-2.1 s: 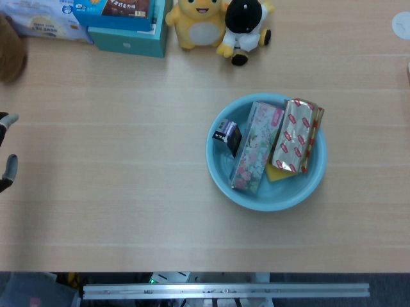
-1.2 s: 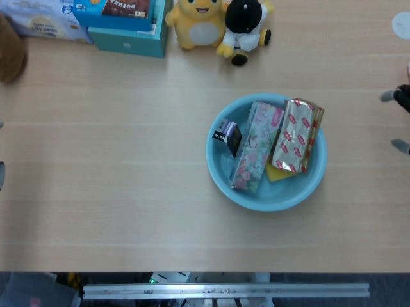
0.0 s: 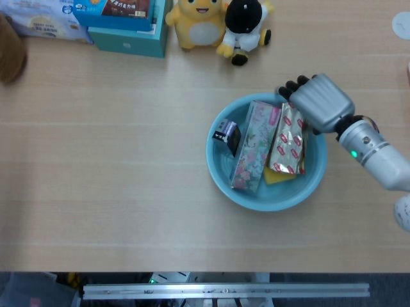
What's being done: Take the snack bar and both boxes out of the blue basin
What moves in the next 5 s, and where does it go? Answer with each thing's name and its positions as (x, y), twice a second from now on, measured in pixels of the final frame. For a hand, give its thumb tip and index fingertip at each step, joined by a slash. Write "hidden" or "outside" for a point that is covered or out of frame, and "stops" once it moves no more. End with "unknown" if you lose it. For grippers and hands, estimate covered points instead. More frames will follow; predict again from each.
silver and red wrapped snack bar: (290, 139) (290, 146) (293, 153) (304, 135) (331, 102) (351, 80) (339, 86) stops
right robot hand: (305, 128)/(278, 91) (310, 134)/(285, 104) (316, 138)/(295, 111) (329, 125)/(315, 100) (356, 99)/(349, 73) (375, 76)/(370, 44) (351, 83)/(333, 26) (326, 104)/(300, 48) (298, 131)/(268, 94) (280, 136)/(249, 101) (271, 136)/(243, 103)

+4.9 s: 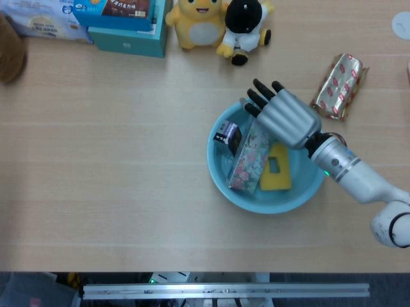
long floral box: (256, 147) (255, 148) (250, 142) (284, 102) (327, 68) (338, 72) (353, 88) (366, 109) (385, 128) (389, 132) (389, 132)
small black and purple box: (227, 139) (227, 139) (225, 137) (226, 138) (227, 138) (227, 138) (227, 138) (227, 138) (227, 138) (223, 137) (199, 133)
blue basin: (267, 154) (267, 154) (264, 153) (264, 153) (264, 153) (264, 153) (264, 153) (264, 153) (264, 153) (259, 153) (233, 151)
yellow sponge with a hole: (275, 166) (275, 166) (271, 164) (271, 164) (271, 164) (271, 164) (271, 164) (271, 164) (271, 164) (267, 164) (241, 163)
left robot hand: outside outside outside outside outside outside (8, 175)/(13, 145) (8, 178)/(13, 147) (9, 179)/(14, 148) (3, 181)/(9, 151) (0, 179)/(5, 149)
right robot hand: (272, 136)/(242, 100) (270, 136)/(247, 111) (269, 129)/(249, 106) (319, 91)/(299, 59) (367, 67)/(351, 26) (376, 71)/(365, 31) (390, 85)/(379, 48) (394, 93)/(374, 36) (371, 119)/(339, 63) (323, 147)/(282, 107) (288, 155)/(245, 119)

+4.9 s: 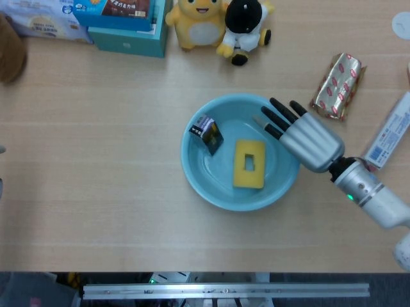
small black and purple box: (206, 134) (169, 126) (169, 126) (169, 126) (169, 126) (169, 126) (169, 126) (170, 126) (172, 128) (175, 130) (175, 132)
blue basin: (241, 152) (199, 147) stops
yellow sponge with a hole: (249, 164) (209, 160) stops
left robot hand: (0, 180)/(4, 150) (2, 177)/(8, 146) (32, 166)/(43, 136) (79, 146)/(91, 115) (123, 142)/(135, 102) (160, 143)/(164, 97) (170, 136)/(159, 101) (173, 135)/(159, 103) (177, 137)/(162, 106) (178, 141)/(169, 111) (172, 145)/(172, 117)
right robot hand: (297, 154)/(254, 118) (252, 157)/(208, 120) (284, 147)/(238, 100) (343, 111)/(313, 47) (379, 94)/(358, 20) (394, 92)/(379, 15) (404, 95)/(393, 18) (407, 98)/(396, 20) (409, 99)/(399, 22) (409, 101)/(402, 24) (409, 101)/(404, 24)

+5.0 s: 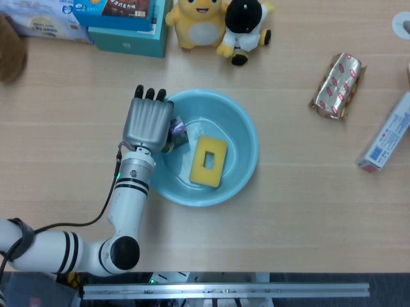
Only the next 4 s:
small black and purple box: (175, 132) (178, 134) (174, 130) (161, 108) (132, 82) (109, 91) (106, 104) stops
left robot hand: (172, 145)/(172, 117) (171, 146)/(177, 124) (168, 142)/(173, 119) (158, 120)/(158, 96) (130, 93)/(129, 70) (105, 98)/(103, 70) (98, 100)/(95, 45) (70, 104)/(71, 56) (30, 143)/(29, 98)

